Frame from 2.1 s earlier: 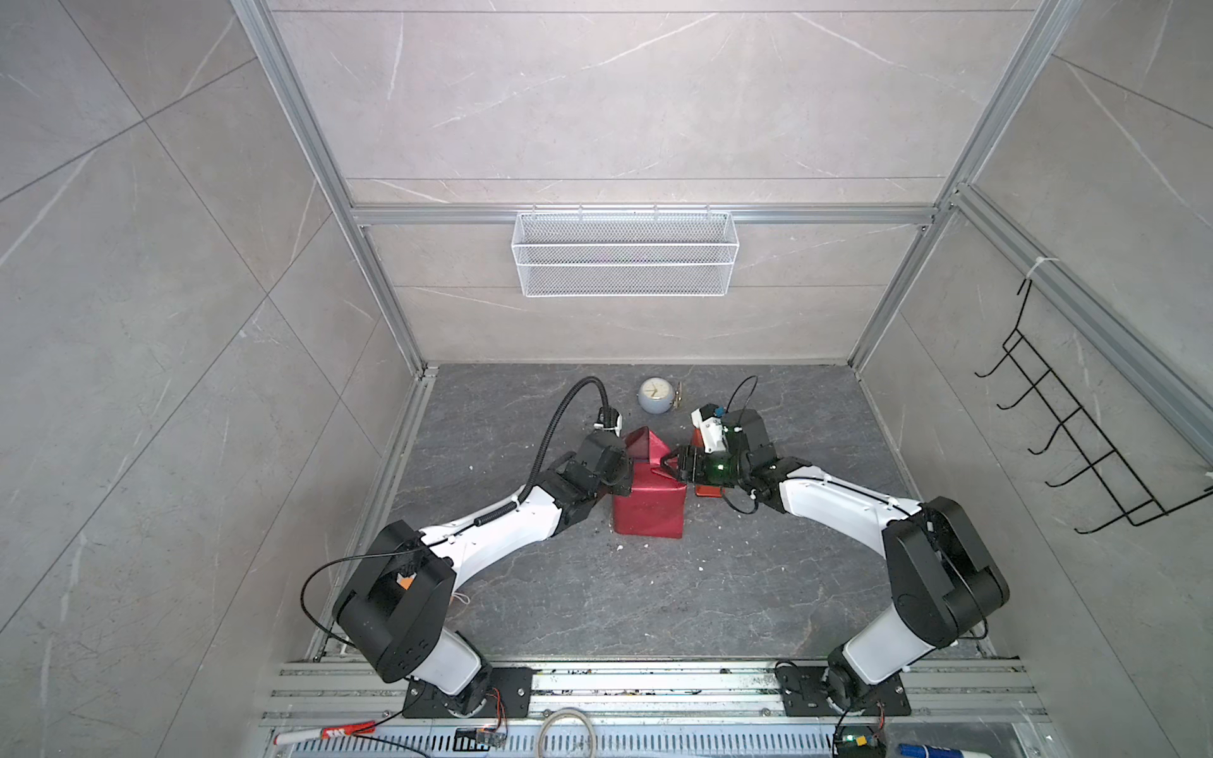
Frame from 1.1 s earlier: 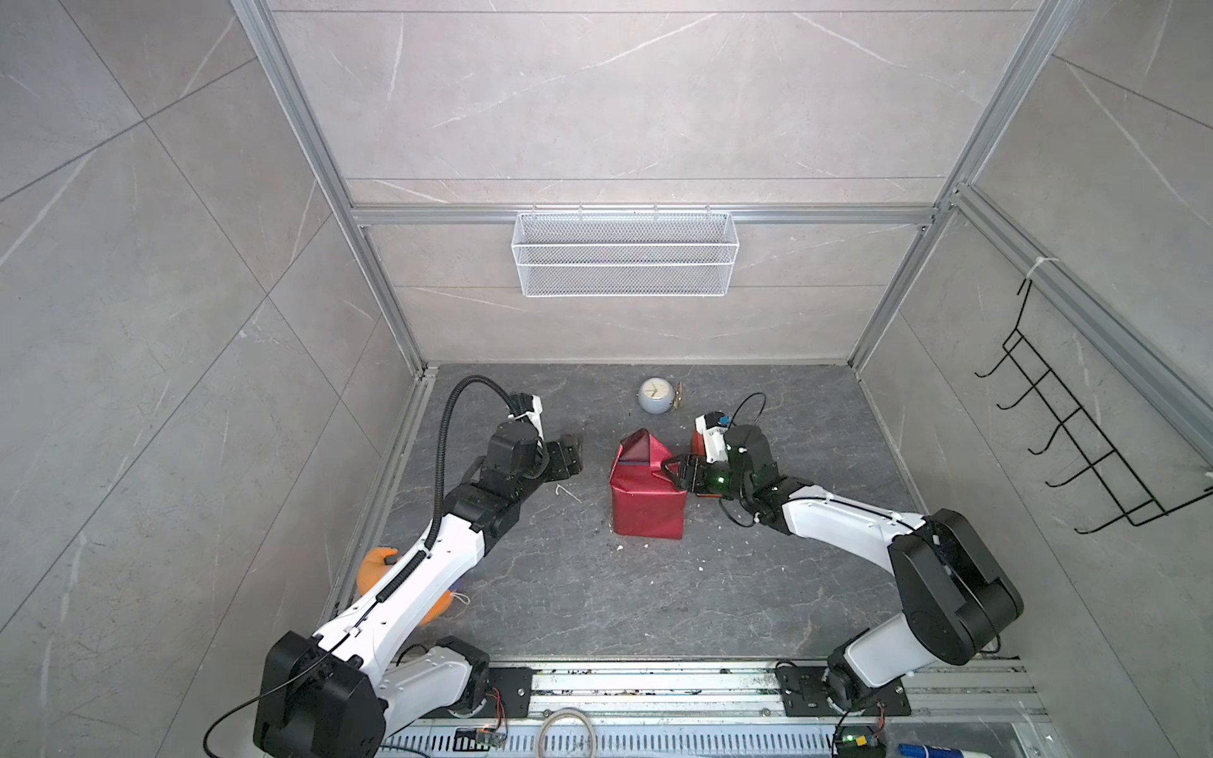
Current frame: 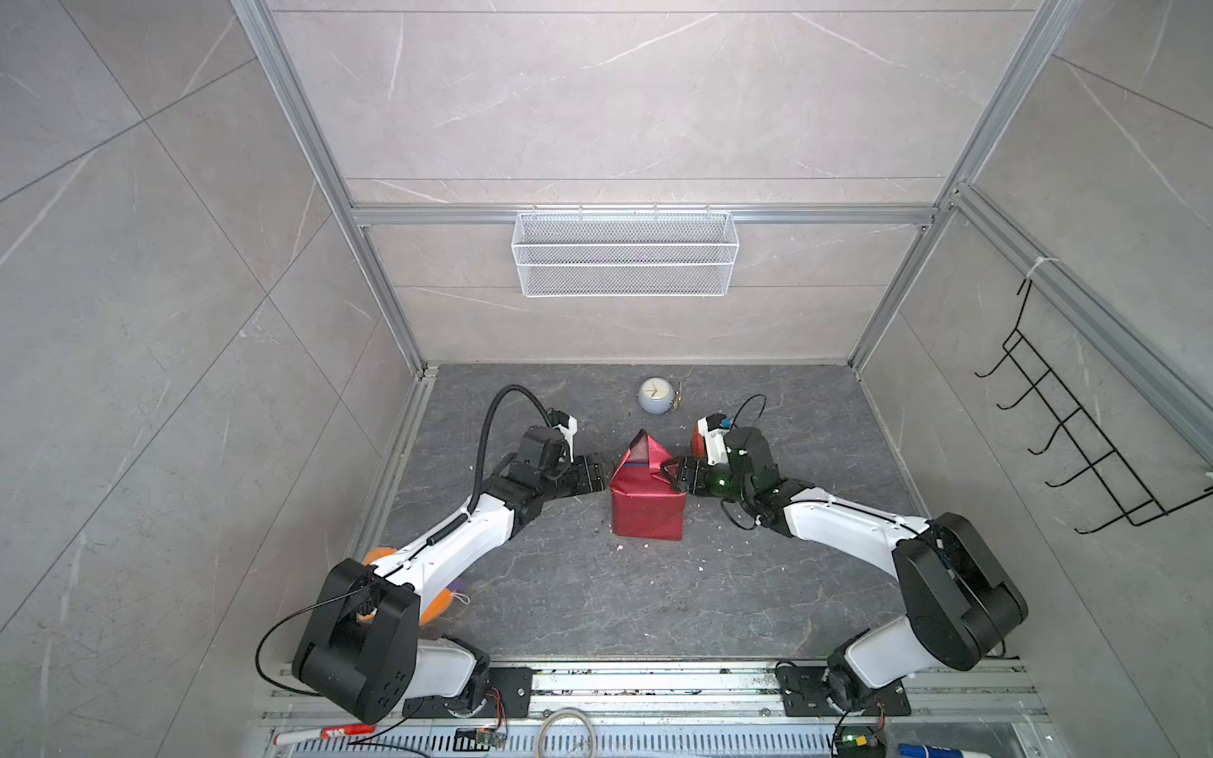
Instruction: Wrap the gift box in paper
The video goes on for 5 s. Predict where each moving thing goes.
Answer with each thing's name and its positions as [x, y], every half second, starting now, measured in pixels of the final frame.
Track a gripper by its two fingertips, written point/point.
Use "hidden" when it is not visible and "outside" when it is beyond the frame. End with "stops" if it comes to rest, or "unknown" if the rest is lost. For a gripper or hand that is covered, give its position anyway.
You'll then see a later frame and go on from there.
robot's left gripper: [582, 472]/[612, 466] [585, 481]/[614, 476] [596, 480]/[624, 476] [603, 470]/[632, 468] [605, 464]/[636, 466] [600, 462]/[632, 474] [608, 452]/[634, 467] [625, 455]/[638, 467] [635, 460]/[640, 466] [638, 463]/[638, 463] [628, 469]/[629, 469]

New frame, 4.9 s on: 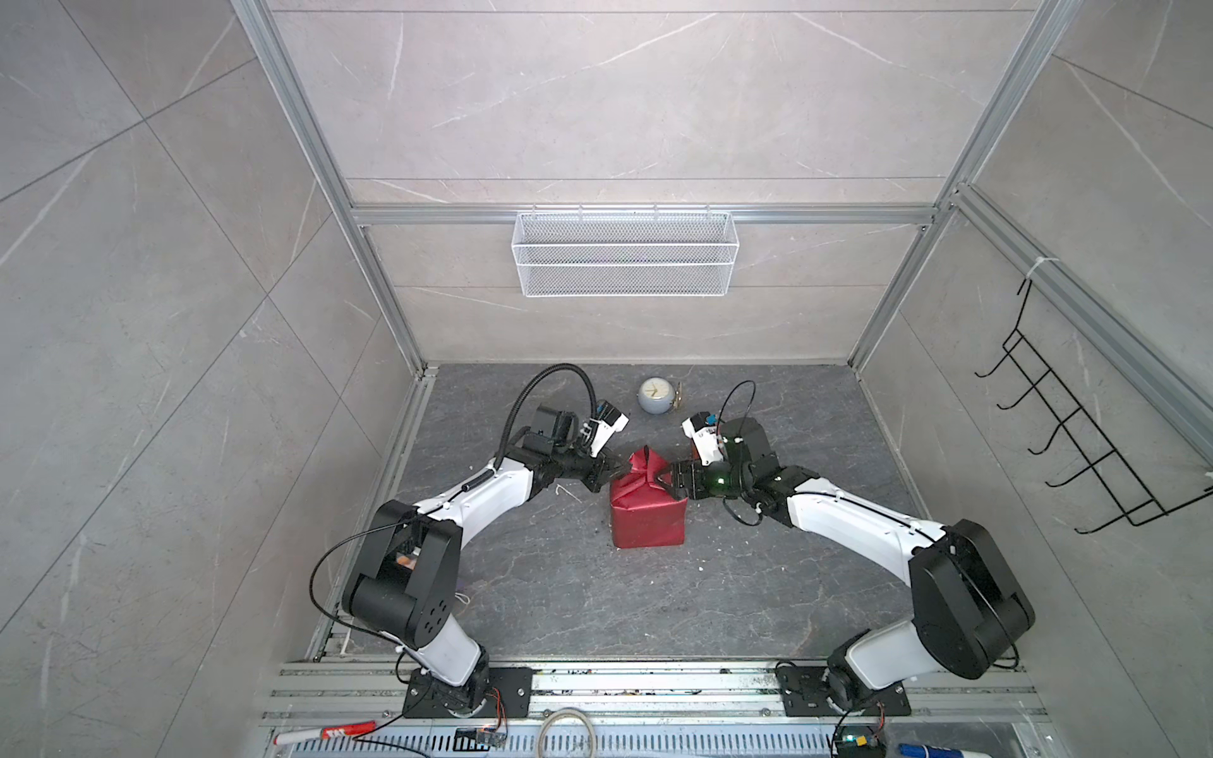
robot's left gripper: [630, 467]/[630, 467] [629, 469]/[632, 471] [634, 457]/[644, 468] [642, 452]/[650, 463] [649, 456]/[650, 458] [650, 464]/[650, 464] [650, 472]/[650, 472] [652, 478]/[652, 478] [650, 493]/[650, 494] [649, 506]/[652, 509] [652, 511]/[656, 516]
robot's right gripper: [655, 478]/[683, 473] [651, 484]/[678, 480] [651, 484]/[678, 479] [651, 484]/[678, 479] [651, 484]/[679, 479] [651, 483]/[679, 481] [655, 483]/[681, 483] [664, 495]/[692, 497] stops

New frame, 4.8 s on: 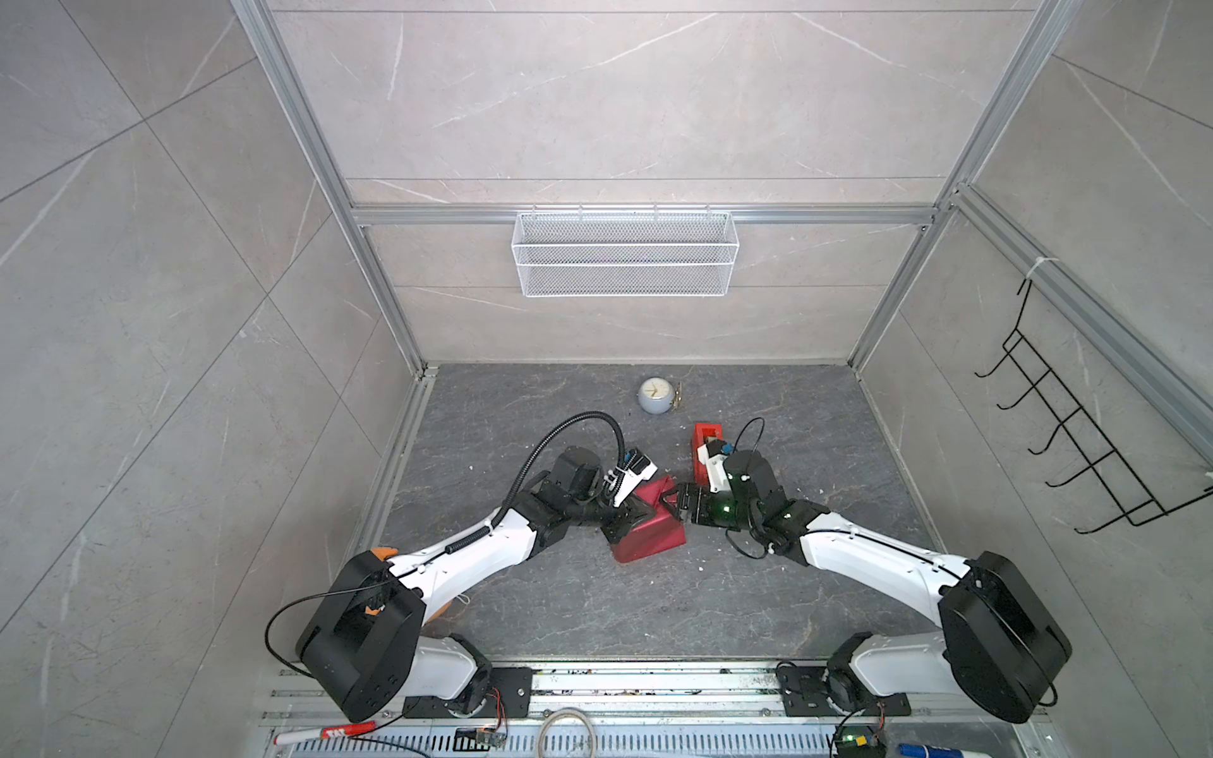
robot's left gripper: [651, 511]/[655, 515] [652, 511]/[656, 517] [650, 507]/[659, 519] [612, 475]/[643, 490] [610, 486]/[642, 498] stops
robot's right gripper: [661, 499]/[690, 503] [661, 497]/[690, 500] [652, 498]/[681, 502] [655, 501]/[683, 504] [655, 501]/[684, 505] [652, 508]/[684, 510] [679, 503]/[713, 504] [712, 453]/[735, 465] [711, 456]/[723, 465] [708, 463]/[715, 469] [708, 463]/[709, 464]

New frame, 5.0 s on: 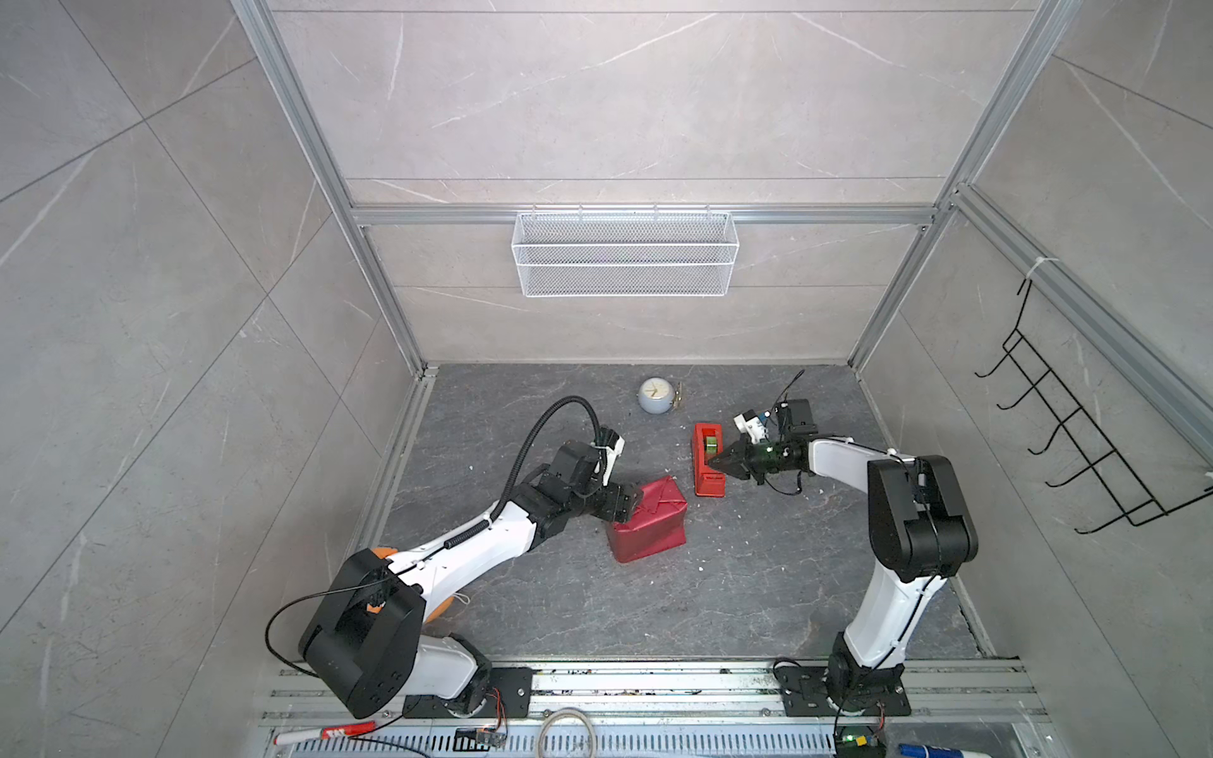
robot's right gripper: [708, 463]/[709, 464] [709, 442]/[710, 443] [710, 424]/[711, 425] [713, 417]/[713, 418] [711, 450]/[712, 451] [711, 477]/[711, 478] [711, 494]/[712, 495] [712, 497]/[712, 498] [712, 508]/[713, 509] stops

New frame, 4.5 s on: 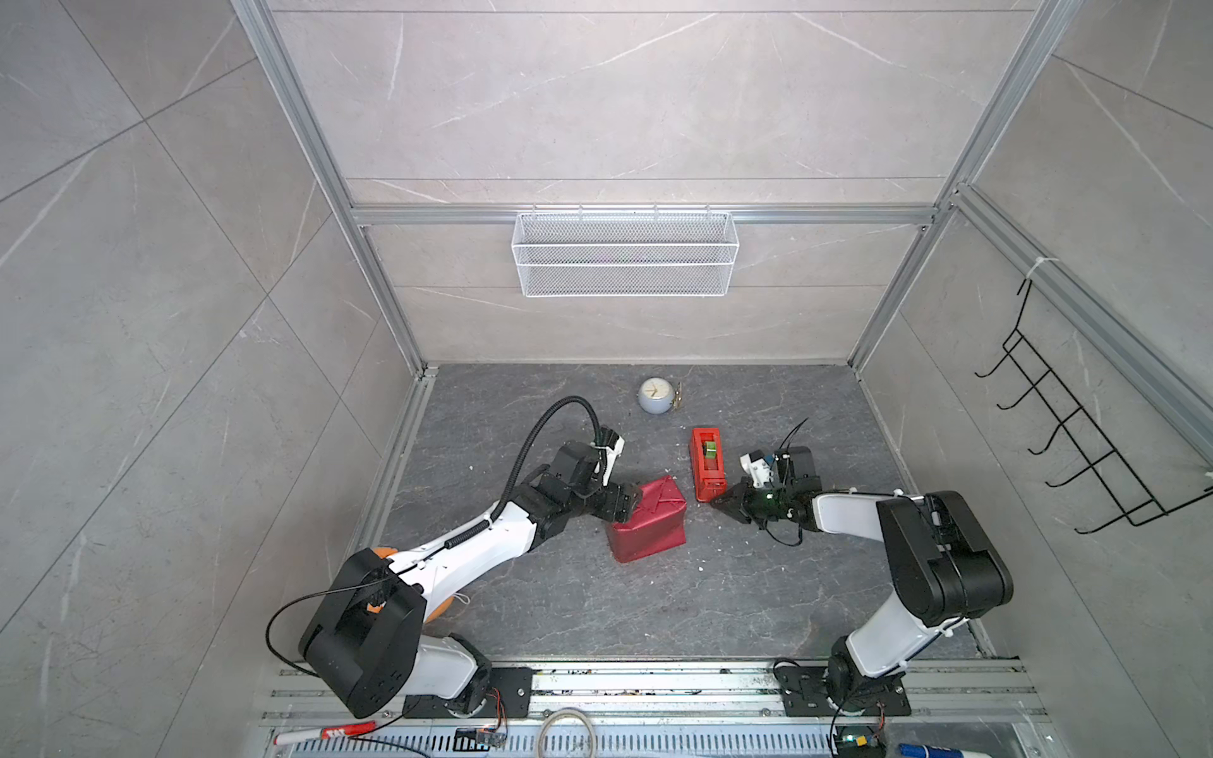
robot's right gripper: [711, 504]/[712, 505] [718, 509]/[719, 510] [721, 499]/[722, 499] [657, 510]/[659, 510] [643, 504]/[645, 505] stops

